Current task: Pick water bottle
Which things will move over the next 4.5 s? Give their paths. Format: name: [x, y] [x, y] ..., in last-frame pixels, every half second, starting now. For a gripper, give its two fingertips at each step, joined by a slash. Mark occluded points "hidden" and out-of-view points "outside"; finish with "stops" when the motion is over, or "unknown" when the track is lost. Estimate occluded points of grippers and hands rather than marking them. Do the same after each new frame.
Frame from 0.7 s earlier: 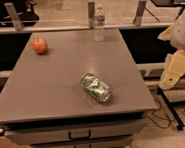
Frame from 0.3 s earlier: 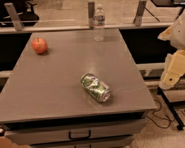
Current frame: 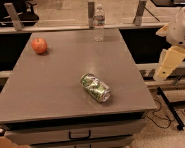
clear plastic water bottle: [99, 24] [99, 24] [99, 24] [99, 24] [99, 24] [99, 24] [99, 24] [99, 24] [99, 22] [98, 20]
robot gripper: [157, 79]/[157, 34] [142, 59]/[151, 22] [127, 44]/[142, 14] [125, 43]/[140, 14] [118, 39]/[135, 15] [108, 34]/[127, 15] [98, 29]/[117, 15] [92, 27]/[109, 17] [92, 24]/[100, 19] [93, 22]/[95, 19]

